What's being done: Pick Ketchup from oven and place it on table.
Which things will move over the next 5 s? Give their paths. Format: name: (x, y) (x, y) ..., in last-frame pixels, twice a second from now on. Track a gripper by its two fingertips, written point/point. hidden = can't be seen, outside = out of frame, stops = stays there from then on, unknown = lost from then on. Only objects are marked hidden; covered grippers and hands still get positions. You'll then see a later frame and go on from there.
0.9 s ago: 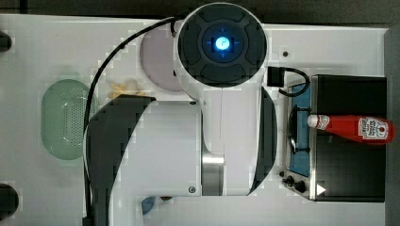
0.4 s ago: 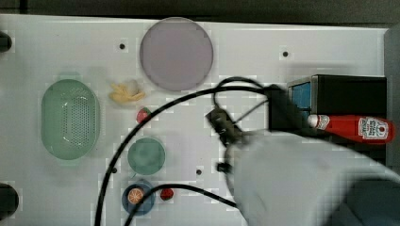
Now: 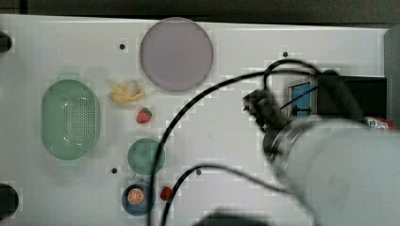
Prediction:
red ketchup bottle: (354, 127) hidden hidden (354, 127) (354, 126) (358, 130) (348, 130) (326, 111) (251, 66) hidden hidden
gripper: (282, 154)/(255, 110) (319, 141)/(305, 102) (377, 140)/(373, 102) (377, 150)/(376, 116) (363, 142)/(363, 111) (369, 148)/(371, 121) (369, 144)/(369, 121) (343, 124)/(340, 98) (283, 78)/(271, 48) (231, 92)/(214, 69) (215, 121)/(200, 103)

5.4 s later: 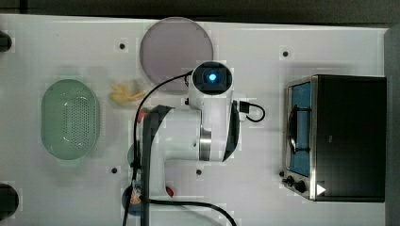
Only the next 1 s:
gripper: (215, 132)/(201, 116) (223, 136)/(211, 121) (220, 141)/(204, 122)

